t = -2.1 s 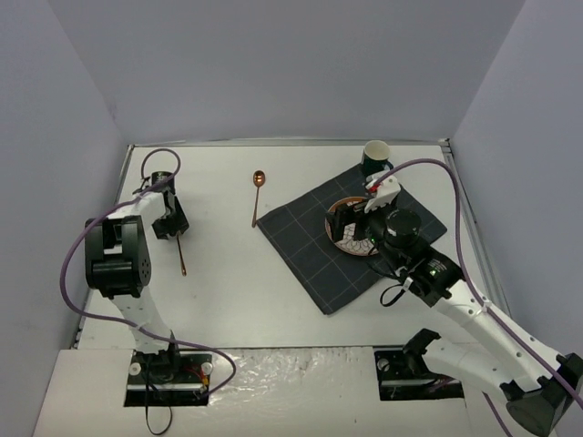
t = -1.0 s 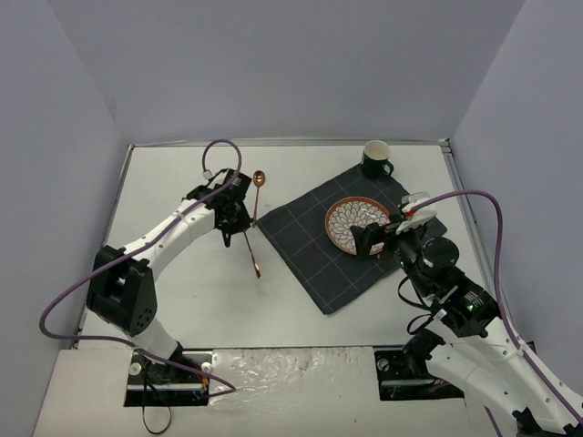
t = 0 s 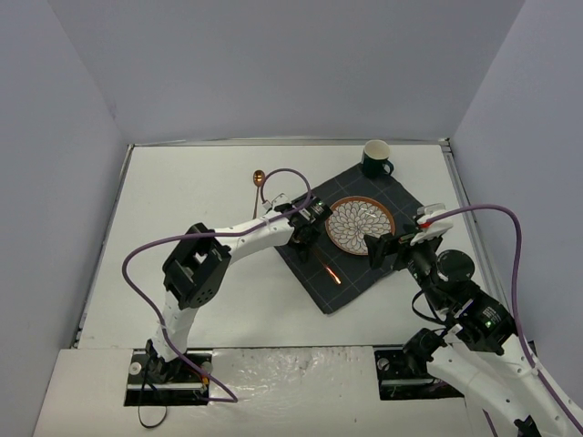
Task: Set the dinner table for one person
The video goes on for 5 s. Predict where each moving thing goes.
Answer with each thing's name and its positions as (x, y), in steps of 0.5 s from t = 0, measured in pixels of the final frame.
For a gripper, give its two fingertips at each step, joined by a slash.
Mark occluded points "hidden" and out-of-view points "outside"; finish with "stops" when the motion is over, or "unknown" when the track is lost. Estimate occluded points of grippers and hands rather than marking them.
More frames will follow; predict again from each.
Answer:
copper spoon: (257, 196) (257, 196) (257, 196) (257, 196) (257, 196) (257, 196) (257, 196) (257, 196) (248, 192) (227, 183) (232, 183)
robot's left gripper: (308, 244)/(308, 244) (307, 249)/(307, 249) (299, 253)/(316, 239) (248, 209)/(277, 199) (240, 173)/(263, 173) (237, 175)/(252, 174) (248, 178)/(258, 177) (257, 177)/(262, 176) (262, 178)/(262, 178) (237, 182)/(237, 182) (207, 145)/(207, 145)
robot's right gripper: (366, 236)/(401, 225) (366, 236)/(401, 225) (367, 236)/(402, 225) (362, 237)/(397, 224) (353, 241)/(386, 223) (351, 242)/(383, 224) (348, 244)/(379, 225) (347, 245)/(379, 225) (347, 245)/(378, 226) (335, 244)/(365, 227) (300, 224)/(328, 209)

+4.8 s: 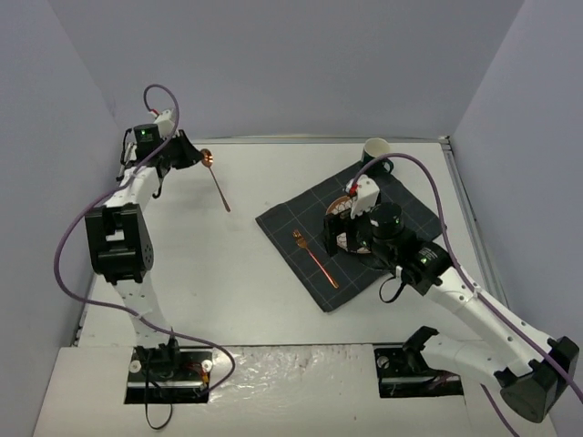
copper spoon: (214, 178) (258, 192) (273, 204) (279, 207) (300, 212) (347, 207) (394, 200) (398, 202) (403, 204) stops
robot's left gripper: (205, 158)/(205, 158) (243, 165)/(243, 165) (257, 175)/(257, 175) (261, 178)/(261, 178) (251, 182)/(272, 182) (191, 193)/(222, 189) (179, 230)/(210, 228) stops
robot's right gripper: (319, 236)/(349, 221) (278, 217)/(304, 202) (267, 214)/(280, 205) (272, 206)/(274, 205) (287, 209)/(287, 209) (363, 194)/(363, 194) (394, 196)/(394, 196) (395, 202)/(395, 202) (399, 203)/(399, 203) stops

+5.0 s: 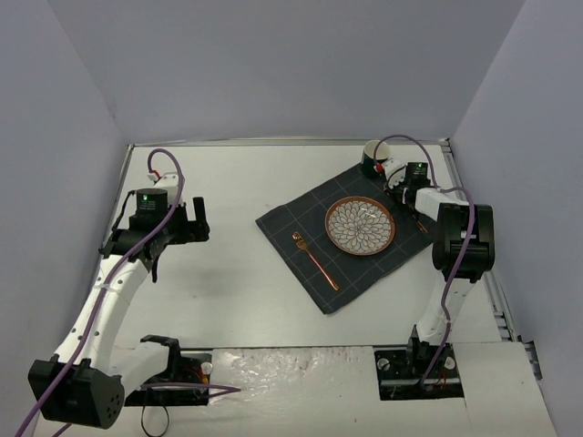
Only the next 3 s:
robot's left gripper: (175, 232)/(206, 229) (174, 232)/(205, 229) (173, 232)/(204, 229) (173, 232)/(204, 229) (153, 220)/(189, 215) (101, 239)/(145, 230) (109, 250)/(151, 241)
robot's right gripper: (402, 202)/(402, 202) (400, 199)/(401, 198) (398, 199)/(403, 195) (413, 179)/(440, 173) (469, 158)/(518, 169) (484, 215)/(533, 230) (483, 233)/(529, 251)

